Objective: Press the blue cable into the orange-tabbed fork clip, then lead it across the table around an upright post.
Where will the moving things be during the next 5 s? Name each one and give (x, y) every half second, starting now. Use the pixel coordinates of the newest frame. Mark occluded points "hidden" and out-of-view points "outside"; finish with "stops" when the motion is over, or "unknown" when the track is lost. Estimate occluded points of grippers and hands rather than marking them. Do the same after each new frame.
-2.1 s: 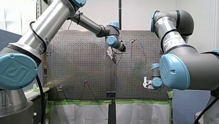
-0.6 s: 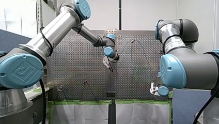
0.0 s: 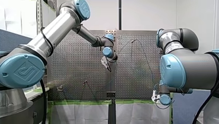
robot's left gripper: (115, 57) (115, 58) (117, 59) (119, 55) (121, 45) (125, 32) (125, 32) (124, 35) (123, 37) (123, 38) (119, 38)

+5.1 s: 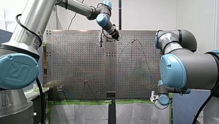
robot's left gripper: (118, 37) (114, 42) (113, 48) (112, 54) (110, 60) (107, 65) (102, 70) (97, 74) (96, 76) stops

